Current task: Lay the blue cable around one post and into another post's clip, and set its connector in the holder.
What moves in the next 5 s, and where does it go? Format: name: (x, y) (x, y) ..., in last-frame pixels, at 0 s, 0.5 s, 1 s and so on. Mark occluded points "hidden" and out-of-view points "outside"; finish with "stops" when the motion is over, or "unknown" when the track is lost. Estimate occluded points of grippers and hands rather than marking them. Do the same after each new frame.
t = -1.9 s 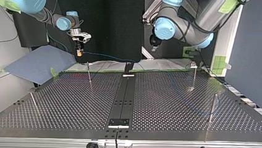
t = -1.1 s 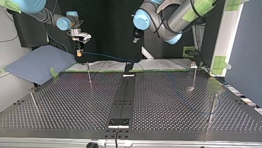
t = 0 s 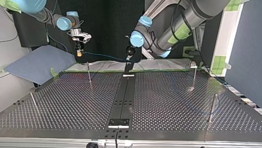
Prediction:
robot's left gripper: (128, 56) (128, 61) (129, 57) (129, 54) (130, 54) (130, 58) (127, 62) (129, 63) stops

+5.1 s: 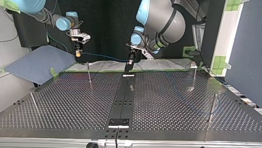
blue cable: (167, 74) (167, 74) (167, 74) (167, 74) (164, 74) (162, 73) (160, 73) (158, 73) (156, 74) stops
robot's left gripper: (130, 63) (130, 63) (129, 63) (127, 61) (119, 59) (116, 56) (113, 58) (111, 56) (105, 56) (106, 57) (107, 60)
robot's right gripper: (80, 53) (79, 54) (79, 54) (78, 53) (74, 53) (68, 54) (64, 55) (61, 55) (59, 58) (56, 61) (54, 62)

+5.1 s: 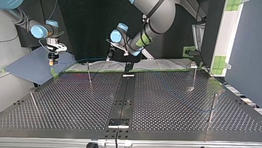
robot's left gripper: (108, 60) (109, 63) (108, 64) (109, 63) (109, 65) (109, 66) (109, 59) (102, 60) (102, 61) (107, 63) (109, 64)

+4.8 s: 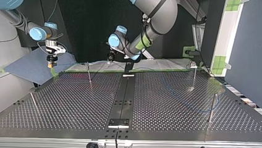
blue cable: (156, 72) (156, 72) (155, 74) (155, 74) (154, 74) (154, 74) (155, 73) (158, 72) (161, 72) stops
robot's right gripper: (52, 65) (53, 65) (53, 65) (52, 65) (53, 65) (52, 65) (55, 66) (58, 62) stops

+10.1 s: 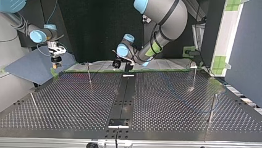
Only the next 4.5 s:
blue cable: (162, 74) (162, 75) (162, 76) (161, 77) (158, 80) (155, 82) (152, 84) stops
robot's left gripper: (114, 70) (115, 70) (116, 72) (117, 74) (118, 75) (118, 76) (119, 78) (119, 79) (120, 80) (120, 77)
robot's right gripper: (57, 66) (56, 66) (55, 67) (57, 68) (53, 73) (47, 73) (45, 73) (40, 76) (41, 76) (43, 76)

